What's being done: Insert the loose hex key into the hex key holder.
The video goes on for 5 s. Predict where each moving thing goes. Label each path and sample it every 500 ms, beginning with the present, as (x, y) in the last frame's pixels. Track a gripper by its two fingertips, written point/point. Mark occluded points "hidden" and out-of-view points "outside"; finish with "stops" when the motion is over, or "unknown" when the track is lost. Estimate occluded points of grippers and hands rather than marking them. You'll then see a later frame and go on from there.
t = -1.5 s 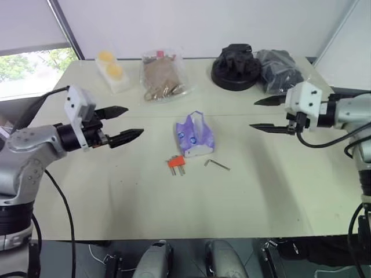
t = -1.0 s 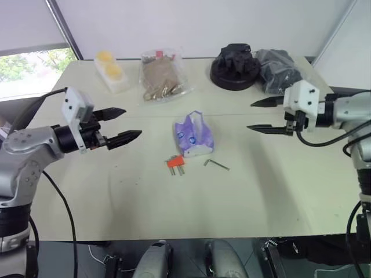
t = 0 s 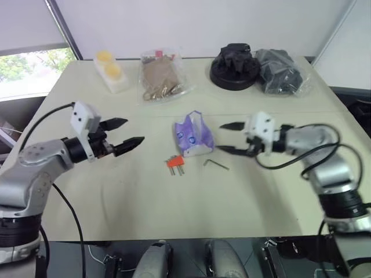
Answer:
purple tissue pack: (195, 136) (193, 135) (191, 134) (271, 101) (336, 134) (333, 139) stops
left gripper: (128, 120)/(145, 137) (128, 123)/(145, 141) (128, 126)/(146, 144) (130, 126)/(148, 144) (135, 127)/(153, 145) (138, 128)/(155, 146) (144, 130)/(159, 147) (138, 137)/(155, 155) (130, 139)/(148, 156) (130, 137)/(148, 155) (129, 136)/(147, 153)
right gripper: (219, 127)/(216, 147) (210, 134)/(204, 147) (200, 141)/(192, 148) (268, 108)/(260, 114) (325, 130)/(314, 134) (318, 117)/(285, 123) (230, 111)/(216, 131) (191, 137)/(190, 159) (182, 144)/(184, 166) (176, 148)/(176, 169) (173, 151)/(173, 167)

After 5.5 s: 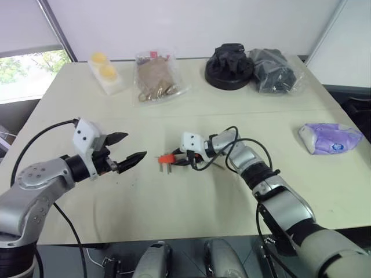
orange hex key holder with keys: (166, 160) (180, 117) (181, 106) (177, 108) (177, 109) (175, 109) (173, 109) (168, 112) stops
metal hex key: (216, 164) (216, 164) (216, 164) (216, 164) (216, 164) (216, 164) (216, 164) (216, 164) (216, 164) (216, 163) (213, 136)
left gripper: (129, 134)/(147, 152) (148, 103)/(163, 118) (167, 91)/(179, 105) (175, 97)/(186, 115) (178, 106)/(186, 111) (177, 109)/(184, 109) (175, 110)/(181, 110) (171, 113)/(177, 113) stops
right gripper: (172, 153)/(171, 164) (187, 109)/(186, 123) (188, 98)/(188, 111) (184, 100)/(184, 113) (184, 99)/(184, 113) (193, 104)/(192, 123) (208, 113)/(205, 139) (217, 140)/(213, 162) (210, 153)/(204, 171) (210, 158)/(207, 161) (207, 127)/(205, 129)

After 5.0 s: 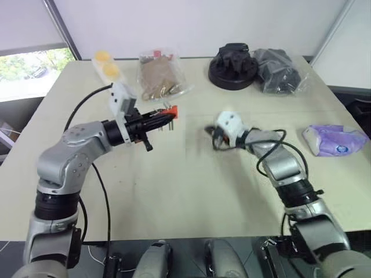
orange hex key holder with keys: (167, 114) (174, 105) (178, 102) (180, 101) (180, 101) (180, 101) (180, 96) (180, 94) (200, 113) (212, 136) (214, 155)
metal hex key: (213, 136) (212, 63) (195, 64) (181, 73) (185, 74) (186, 75) (186, 88) (187, 96) (206, 115) (217, 137) (219, 156)
left gripper: (170, 115)/(176, 115) (177, 107)/(182, 106) (181, 104)/(186, 103) (182, 103)/(187, 101) (182, 103)/(187, 101) (183, 103)/(188, 101) (183, 98)/(188, 96) (182, 96)/(187, 94) (202, 114)/(208, 112) (213, 135)/(219, 133) (215, 151)/(221, 148)
right gripper: (207, 127)/(205, 129) (216, 48)/(212, 49) (198, 50)/(195, 50) (183, 57)/(180, 58) (187, 59)/(184, 61) (187, 60)/(184, 61) (188, 74)/(185, 75) (197, 78)/(180, 91) (233, 99)/(215, 115) (247, 106)/(229, 122) (249, 113)/(231, 127)

